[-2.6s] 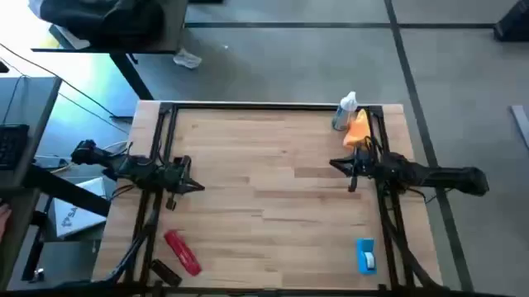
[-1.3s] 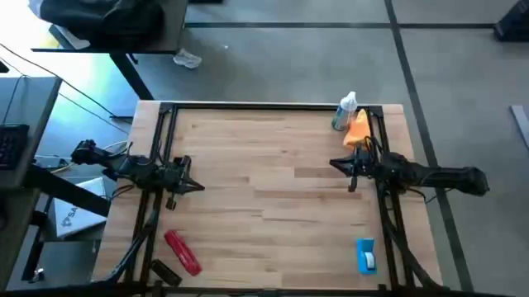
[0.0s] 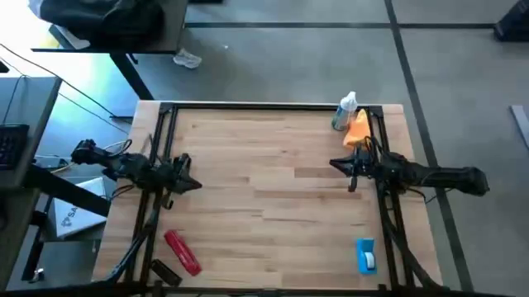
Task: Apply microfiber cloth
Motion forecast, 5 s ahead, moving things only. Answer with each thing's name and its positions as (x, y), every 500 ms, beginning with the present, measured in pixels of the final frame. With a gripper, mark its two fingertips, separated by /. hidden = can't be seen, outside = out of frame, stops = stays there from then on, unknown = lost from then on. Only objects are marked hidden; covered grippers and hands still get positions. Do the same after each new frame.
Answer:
black smartphone: (178, 176) (178, 176) (178, 176) (178, 176) (178, 176) (178, 176) (208, 181) (210, 181) (210, 181) (224, 181) (228, 180)
left gripper: (202, 186)/(202, 185) (208, 176)/(208, 174) (201, 182)/(202, 176) (185, 181)/(187, 173) (178, 180)/(179, 172) (175, 177)/(177, 172) (207, 179)/(208, 174) (198, 181)/(200, 176) (199, 181)/(201, 177) (213, 181)/(214, 177) (216, 182)/(217, 179)
right gripper: (330, 163)/(330, 161) (330, 163)/(330, 161) (330, 163)/(330, 161) (331, 160)/(331, 157) (334, 154)/(334, 152) (336, 153)/(336, 150) (335, 156)/(335, 153) (322, 179)/(322, 177) (294, 195)/(294, 192) (273, 191)/(273, 188) (266, 186)/(266, 182)

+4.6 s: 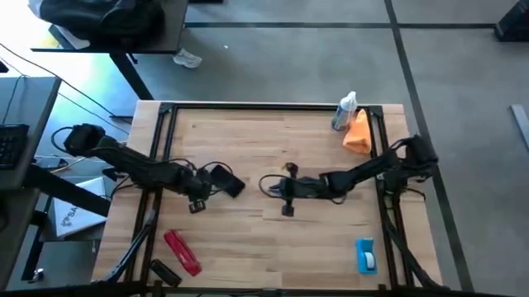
black smartphone: (227, 181) (229, 180) (235, 178) (240, 177) (244, 176) (246, 176) stops
left gripper: (216, 181)/(217, 177) (217, 182)/(218, 179) (226, 182)/(226, 179) (228, 182)/(228, 178) (230, 181)/(230, 178) (228, 185)/(228, 179) (225, 192)/(226, 181) (228, 193)/(228, 179) (233, 191)/(233, 178) (238, 189)/(238, 176) (241, 188)/(241, 175)
right gripper: (269, 191)/(269, 187) (267, 185)/(267, 182) (268, 181)/(269, 177) (266, 187)/(266, 183) (264, 194)/(264, 189) (261, 195)/(261, 188) (260, 194)/(259, 184) (262, 196)/(261, 186) (264, 191)/(262, 182) (265, 187)/(262, 177) (264, 186)/(261, 176)

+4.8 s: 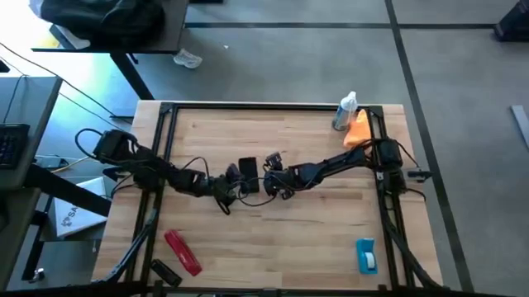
black smartphone: (249, 175) (249, 177) (249, 177) (249, 178) (249, 180) (243, 183) (240, 180) (239, 174) (239, 177) (242, 193) (251, 198)
left gripper: (241, 188)/(241, 175) (242, 188)/(242, 175) (241, 189)/(241, 177) (243, 187)/(244, 176) (246, 188)/(246, 177) (242, 189)/(243, 181) (241, 184)/(242, 178) (241, 176)/(242, 171) (242, 178)/(243, 173) (244, 194)/(244, 191) (252, 200)/(252, 196)
right gripper: (265, 186)/(262, 176) (263, 187)/(260, 177) (261, 188)/(258, 178) (259, 187)/(256, 178) (257, 191)/(255, 181) (253, 196)/(252, 187) (256, 197)/(255, 187) (263, 193)/(262, 183) (266, 196)/(266, 185) (262, 209)/(264, 197) (251, 202)/(253, 190)

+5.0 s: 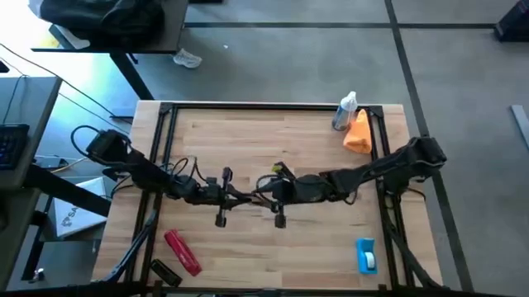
black smartphone: (251, 198) (251, 198) (252, 197) (252, 197) (253, 196) (247, 189) (240, 182) (233, 174) (231, 168) stops
left gripper: (252, 200)/(252, 196) (252, 199)/(252, 195) (252, 198)/(252, 192) (251, 198)/(252, 190) (250, 197)/(251, 187) (243, 188)/(244, 181) (236, 179)/(237, 175) (231, 170)/(231, 166) (230, 164)/(229, 160) stops
right gripper: (251, 202)/(253, 190) (250, 200)/(250, 190) (251, 199)/(251, 191) (252, 198)/(252, 191) (253, 197)/(253, 192) (260, 193)/(262, 185) (267, 189)/(270, 178) (311, 161)/(314, 148) (338, 125)/(344, 114) (339, 117)/(349, 109) (340, 109)/(354, 104)

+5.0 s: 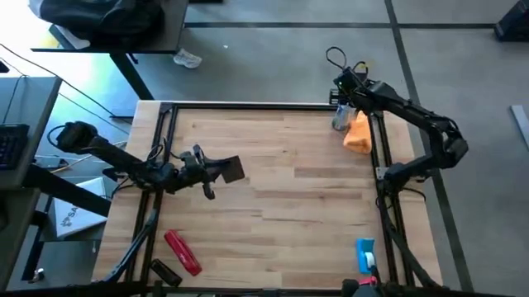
black smartphone: (231, 169) (231, 170) (229, 172) (227, 179) (230, 186) (231, 192) (233, 188) (234, 188) (235, 190) (240, 193) (244, 188)
clear spray bottle with white cap: (345, 112) (345, 111) (326, 121) (279, 187) (268, 220) (263, 233) (264, 233) (264, 233) (263, 234) (262, 231) (261, 227)
left gripper: (231, 166)/(230, 162) (231, 167)/(230, 163) (227, 167)/(227, 163) (226, 173)/(226, 169) (230, 180)/(231, 176) (233, 186)/(234, 182) (234, 182)/(235, 178) (235, 181)/(236, 177) (236, 184)/(237, 180) (241, 187)/(242, 183) (245, 183)/(245, 179)
right gripper: (340, 109)/(354, 104) (342, 107)/(352, 105) (323, 117)/(332, 111) (286, 184)/(283, 176) (272, 219)/(265, 212) (268, 230)/(259, 225) (269, 230)/(259, 225) (269, 230)/(260, 225) (268, 233)/(258, 226) (268, 231)/(257, 222) (267, 226)/(255, 215)

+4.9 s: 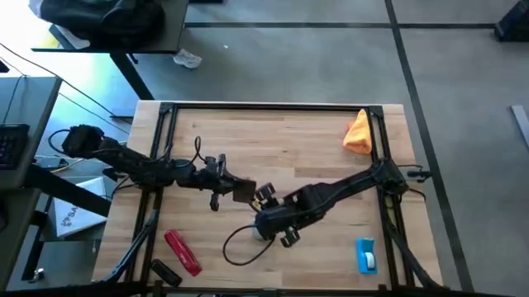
black smartphone: (245, 191) (241, 179) (244, 170) (247, 164) stops
left gripper: (246, 186)/(246, 181) (242, 173)/(242, 169) (244, 164)/(244, 160) (247, 159)/(247, 154) stops
right gripper: (268, 228)/(255, 217) (265, 221)/(255, 208) (259, 217)/(253, 210) stops

